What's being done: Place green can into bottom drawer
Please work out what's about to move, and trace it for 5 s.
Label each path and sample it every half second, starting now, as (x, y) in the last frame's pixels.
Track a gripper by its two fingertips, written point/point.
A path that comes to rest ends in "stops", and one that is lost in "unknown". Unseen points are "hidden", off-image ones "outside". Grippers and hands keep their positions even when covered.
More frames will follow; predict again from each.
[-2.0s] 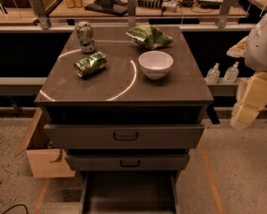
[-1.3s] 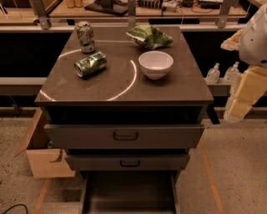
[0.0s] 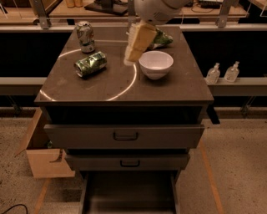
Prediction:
robot gripper: (129, 63)/(124, 0) (117, 55)/(107, 0) (119, 53)/(106, 0) (129, 53)/(115, 0) (128, 58)/(111, 2) (122, 62)/(102, 7) (116, 63)/(94, 17) (112, 67)/(88, 24) (106, 71)/(82, 32) (100, 74)/(78, 39) (94, 72)/(80, 50)

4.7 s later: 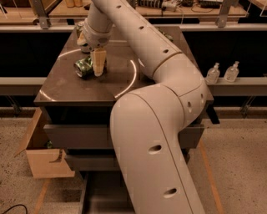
green soda can: (91, 64) (89, 63) (91, 57) (97, 43) (106, 18) (112, 19) (119, 42) (126, 59) (131, 83) (134, 106) (133, 126)
robot gripper: (98, 75)/(78, 43) (92, 71)/(81, 53) (93, 64)/(84, 50) (97, 52)/(90, 35) (103, 30)/(98, 9) (108, 32)/(105, 10) (114, 54)/(114, 31) (120, 70)/(122, 47) (126, 92)/(129, 70) (130, 115)/(133, 93) (131, 135)/(131, 115)

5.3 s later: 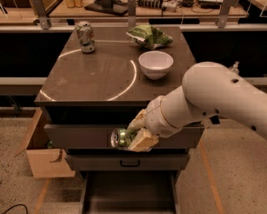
green soda can: (132, 140) (131, 143) (128, 153) (123, 164) (124, 171) (129, 178) (131, 180) (126, 182) (109, 194) (104, 204) (112, 208)
robot gripper: (131, 149)/(129, 129) (129, 153)/(128, 133) (126, 163)/(125, 144) (121, 172)/(121, 153) (123, 180)/(123, 161) (127, 186)/(128, 168) (129, 188)/(129, 170) (129, 186)/(129, 171) (126, 185)/(126, 176) (124, 185)/(124, 181) (126, 188)/(126, 184)

